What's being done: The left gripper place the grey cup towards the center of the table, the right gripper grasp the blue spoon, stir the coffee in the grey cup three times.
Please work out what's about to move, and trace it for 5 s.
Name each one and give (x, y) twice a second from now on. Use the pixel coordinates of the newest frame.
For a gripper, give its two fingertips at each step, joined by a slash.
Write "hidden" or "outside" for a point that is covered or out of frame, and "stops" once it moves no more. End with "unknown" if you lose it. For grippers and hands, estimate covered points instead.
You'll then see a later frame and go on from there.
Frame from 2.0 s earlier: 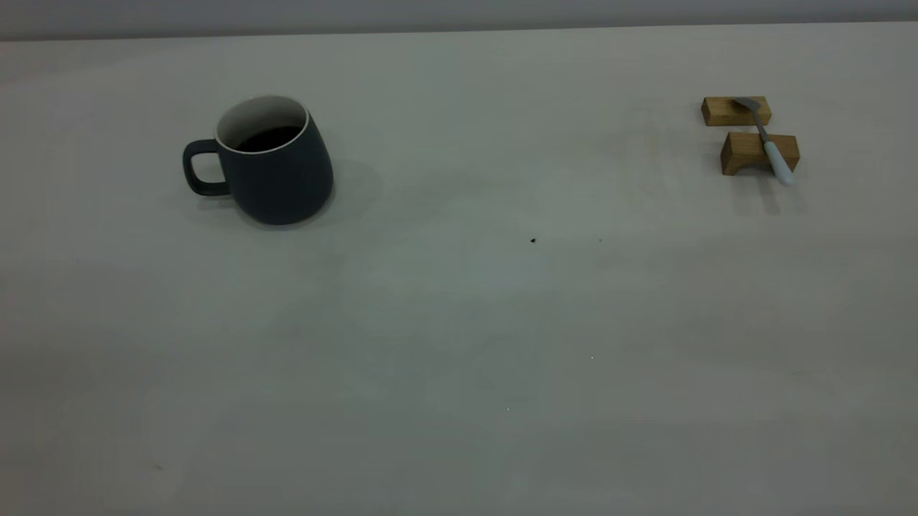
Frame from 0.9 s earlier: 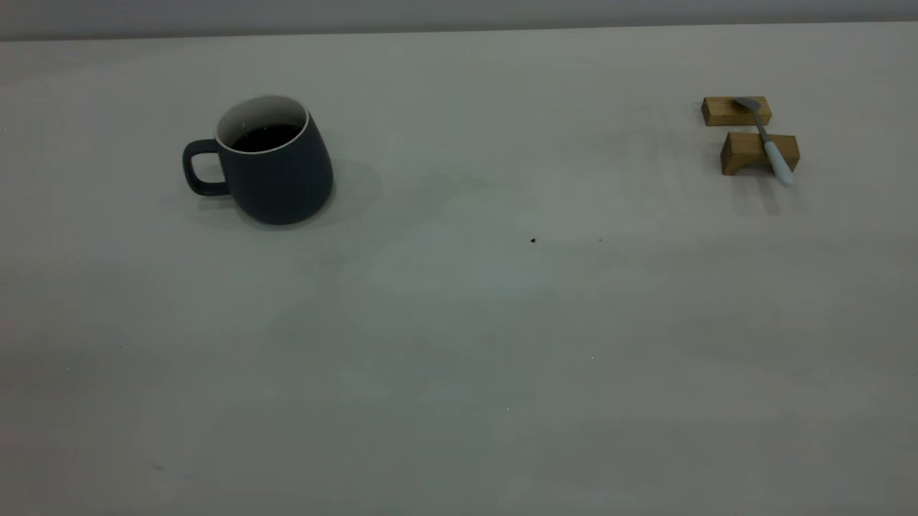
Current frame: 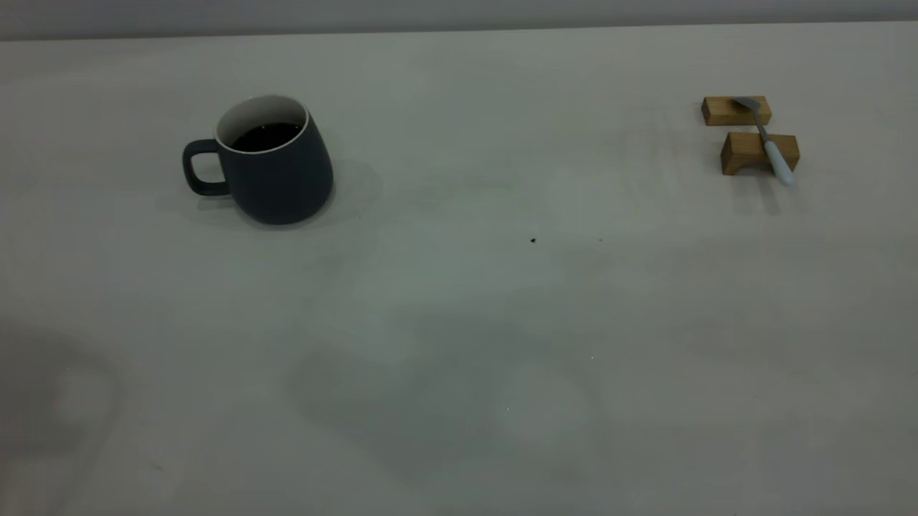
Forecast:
dark grey cup of coffee: (267, 159) (267, 159) (267, 159) (267, 159) (293, 161) (365, 163) (443, 157) (482, 155) stops
robot's left gripper: outside outside/(7, 45) (149, 74)/(160, 121) (199, 122)/(201, 167) (219, 150)/(219, 165) (307, 152)/(307, 168) (400, 137)/(400, 153) (431, 139)/(430, 155) (433, 121)/(429, 174) outside outside

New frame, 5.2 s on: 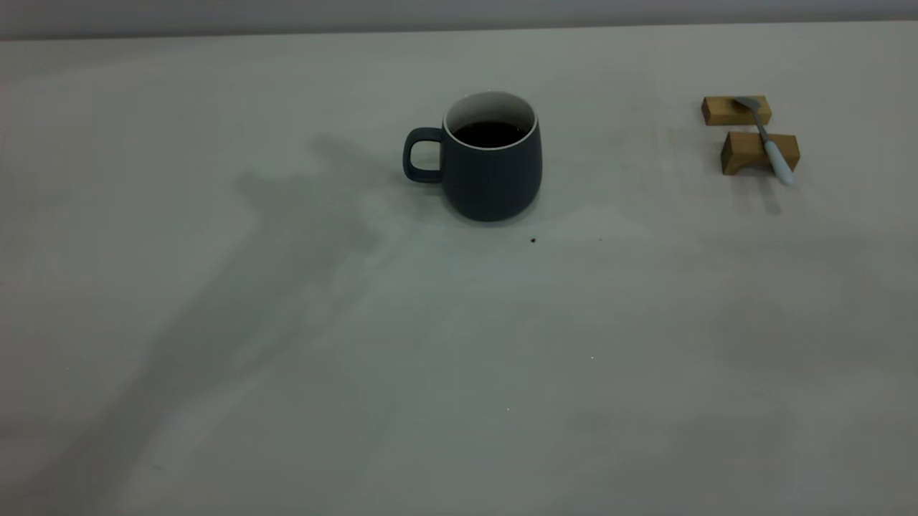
robot's right gripper: outside outside outside outside outside outside outside outside outside (861, 112)/outside (775, 155)/(838, 147)

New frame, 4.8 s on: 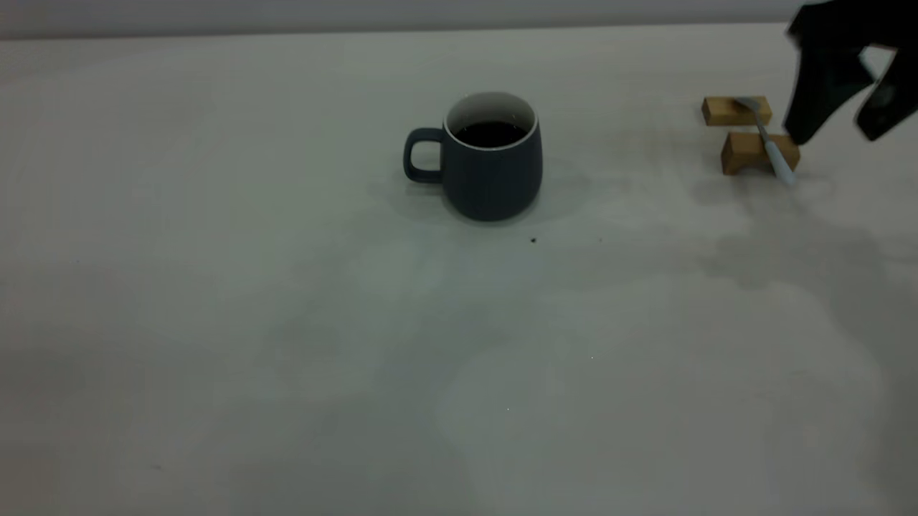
blue-handled spoon: (767, 140) (767, 140) (767, 140) (780, 123) (793, 105) (796, 101) (796, 103) hidden hidden hidden hidden
robot's right gripper: (796, 136)/(866, 131) (765, 164)/(822, 151) (757, 172)/(817, 154) (770, 182)/(817, 168) (813, 142)/(826, 139) (814, 139)/(827, 136) (814, 139)/(827, 136) (814, 139)/(827, 136) outside outside outside

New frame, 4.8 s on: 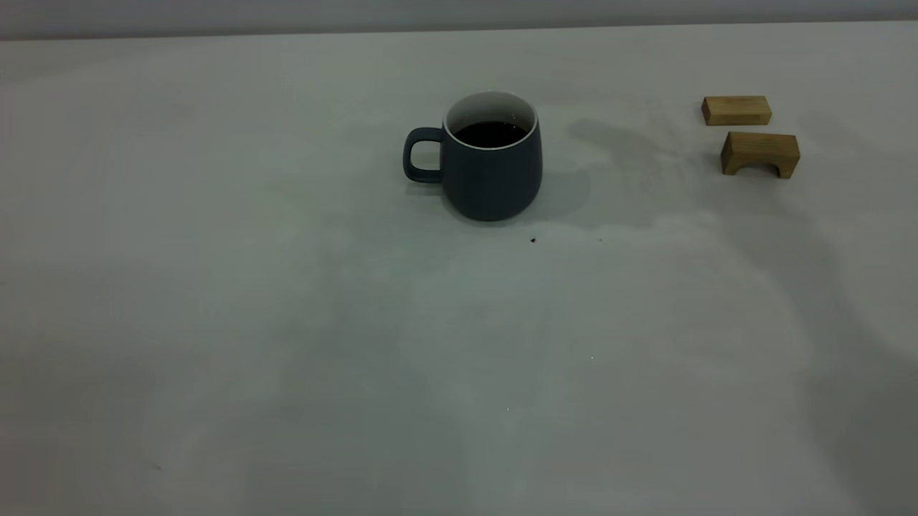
dark grey cup of coffee: (482, 156) (482, 156) (482, 156) (482, 156) (482, 156) (489, 146) (493, 139) stops
blue-handled spoon: hidden (554, 4) (506, 13) (478, 47) (479, 80) (502, 93) (492, 97) (487, 96) (514, 103) (485, 100) (506, 103)
robot's right gripper: outside outside outside outside (454, 25)/(453, 35) (480, 40)/(478, 51) (483, 49)/(481, 57) (456, 38)/(454, 49) (493, 57)/(491, 66) (453, 56)/(451, 66) (485, 53)/(483, 63)

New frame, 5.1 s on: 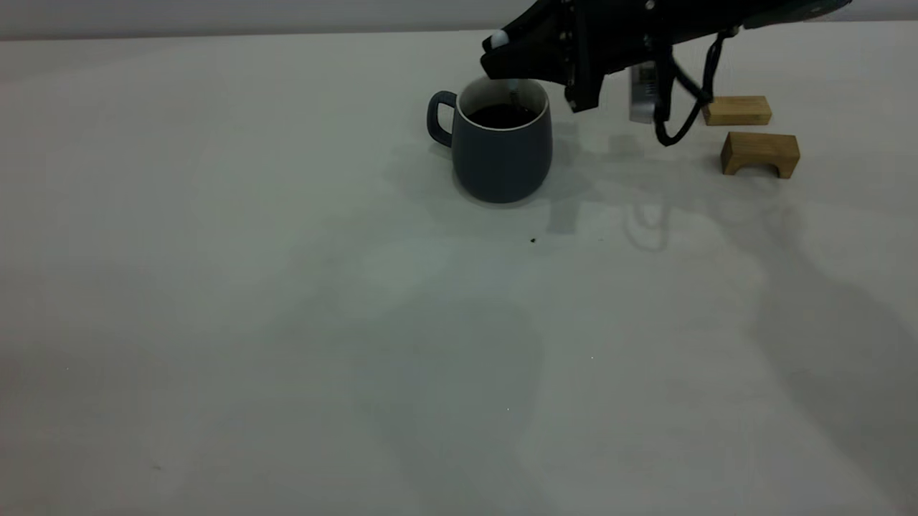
blue-handled spoon: (515, 105) (480, 96) (500, 96) (489, 109) (479, 122) stops
robot's right gripper: (491, 60)/(490, 69) (455, 40)/(454, 49) (472, 41)/(471, 51) (477, 64)/(477, 89) (469, 34)/(486, 107) outside outside outside outside outside outside

